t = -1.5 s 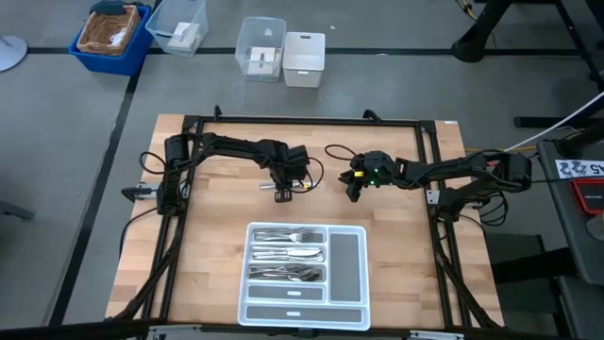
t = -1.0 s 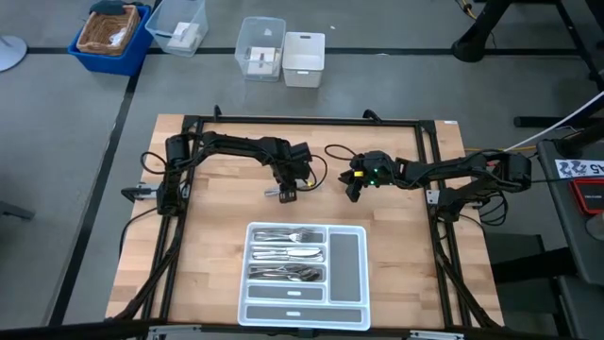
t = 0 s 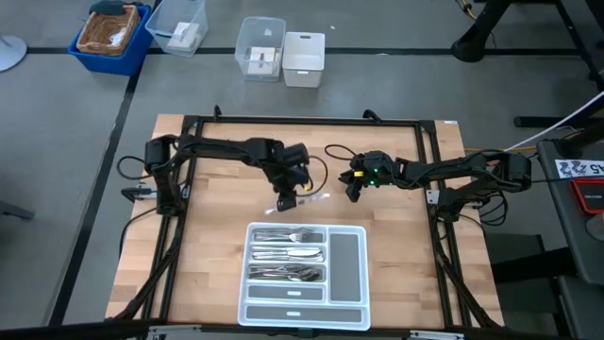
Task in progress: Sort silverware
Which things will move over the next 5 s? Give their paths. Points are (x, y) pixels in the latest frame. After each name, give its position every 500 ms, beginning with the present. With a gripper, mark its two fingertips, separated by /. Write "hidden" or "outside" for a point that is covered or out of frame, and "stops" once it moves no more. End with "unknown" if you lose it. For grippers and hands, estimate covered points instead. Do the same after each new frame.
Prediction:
silver table knife: (297, 203) (293, 223) (289, 242) (286, 254) stops
robot's left gripper: (295, 204)/(295, 205) (288, 243)/(288, 245) (288, 250)/(288, 253) (288, 252)/(287, 254) (289, 250)/(288, 253) (290, 247)/(289, 252) (294, 237)/(297, 244) (297, 179)/(304, 179) (291, 151)/(297, 148) (285, 149)/(290, 145) (281, 149)/(287, 145)

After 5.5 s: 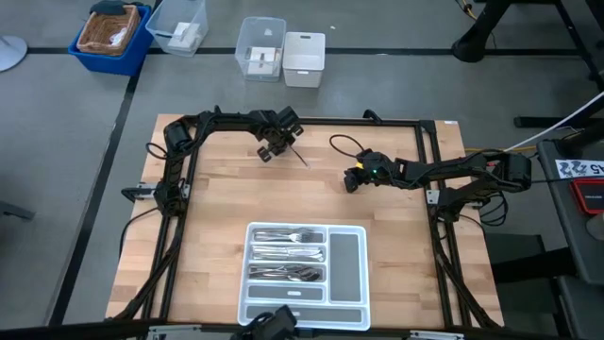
silver fork: (293, 152) (294, 152) (297, 152) (297, 152) (297, 152) (297, 152) (301, 151) (303, 151) (307, 150) stops
robot's left gripper: (283, 151)/(288, 148) (288, 151)/(291, 149) (297, 144)/(299, 142) (294, 140)/(295, 139) (304, 138)/(304, 138) (297, 153)/(297, 153) (305, 152)/(305, 152) (306, 154)/(306, 154) (312, 152)/(312, 152) (312, 152)/(312, 152) (313, 146)/(313, 146)
robot's right gripper: (345, 171)/(349, 169) (346, 172)/(349, 170) (347, 172)/(350, 170) (347, 172)/(350, 170) (347, 172)/(350, 170) (347, 173)/(350, 171) (347, 173)/(350, 171) (347, 173)/(350, 171) (347, 173)/(350, 171) (347, 173)/(350, 171) (332, 163)/(334, 161)

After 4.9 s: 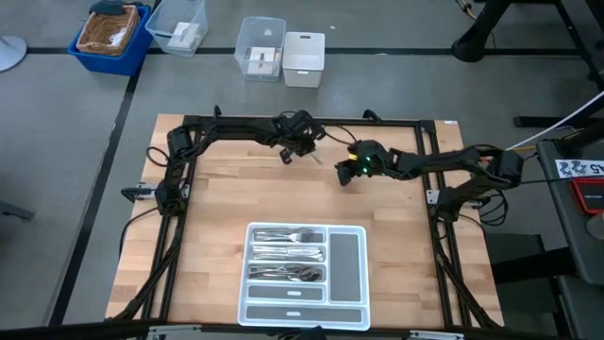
robot's left gripper: (315, 149)/(315, 149) (286, 138)/(286, 138) (277, 135)/(277, 135) (273, 136)/(273, 136) (273, 136)/(273, 136) (265, 128)/(265, 128) (272, 129)/(272, 129) stops
robot's right gripper: (337, 166)/(339, 164) (311, 158)/(314, 156) (304, 143)/(308, 142) (302, 144)/(305, 143) (301, 142)/(308, 141) (305, 139)/(312, 136) (309, 148)/(316, 146) (323, 151)/(328, 150) (324, 155)/(324, 155) (323, 160)/(323, 160) (308, 172)/(308, 172)

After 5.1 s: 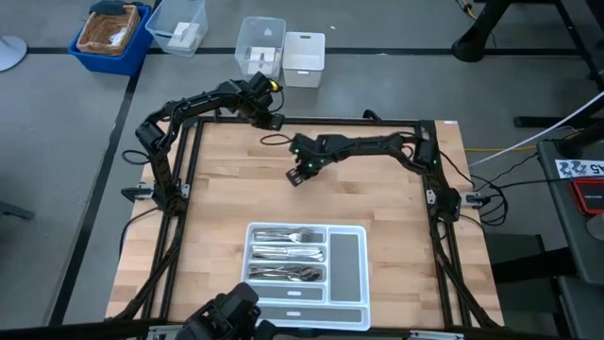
robot's left gripper: (272, 129)/(272, 129) (279, 137)/(279, 137) (301, 141)/(304, 143) (295, 144)/(299, 144) (295, 145)/(299, 145) (302, 143)/(306, 141) (297, 151)/(302, 149) (299, 151)/(303, 149) (311, 138)/(315, 136) (294, 142)/(299, 141) (297, 141)/(302, 138)
robot's right gripper: (302, 175)/(302, 175) (302, 172)/(302, 172) (318, 143)/(318, 143) (327, 135)/(327, 134) (328, 135)/(328, 135) (337, 141)/(337, 141) stops

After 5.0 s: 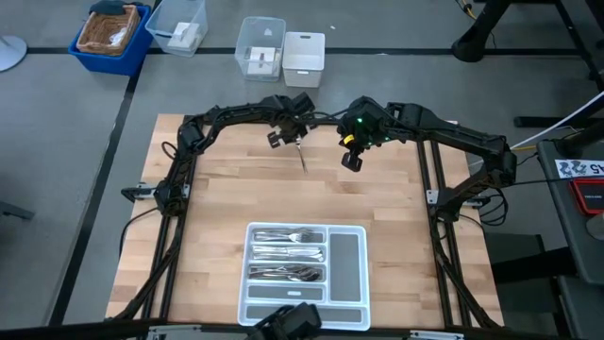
silver fork: (301, 157) (301, 157) (301, 157) (301, 157) (301, 157) (301, 157) (301, 157) (295, 160) (288, 164) stops
robot's left gripper: (297, 141)/(302, 138) (296, 141)/(301, 139) (297, 148)/(302, 146) (299, 152)/(303, 150) (298, 152)/(302, 149) (300, 152)/(304, 149) (298, 153)/(302, 150) (287, 161)/(292, 160) (282, 161)/(287, 161) (283, 152)/(288, 151) (281, 151)/(286, 151)

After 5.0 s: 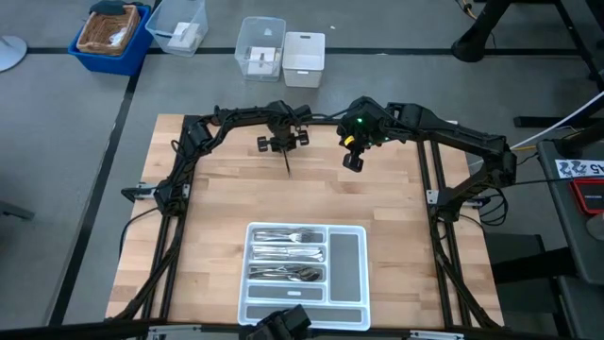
silver fork: (286, 161) (286, 161) (287, 165) (289, 172) (285, 208) (284, 232) stops
robot's left gripper: (281, 151)/(286, 151) (284, 152)/(284, 152) (286, 153)/(286, 153) (297, 160)/(297, 160) (293, 210)/(293, 210) (291, 234)/(290, 234) (288, 232)/(286, 234) (281, 193)/(280, 196) (244, 176)/(244, 178) (233, 182)/(233, 184) (238, 184)/(238, 186)
robot's right gripper: (340, 144)/(340, 144) (345, 143)/(345, 143) (391, 130)/(391, 129) (389, 157)/(390, 157) (374, 177)/(374, 177) (373, 185)/(373, 185) stops

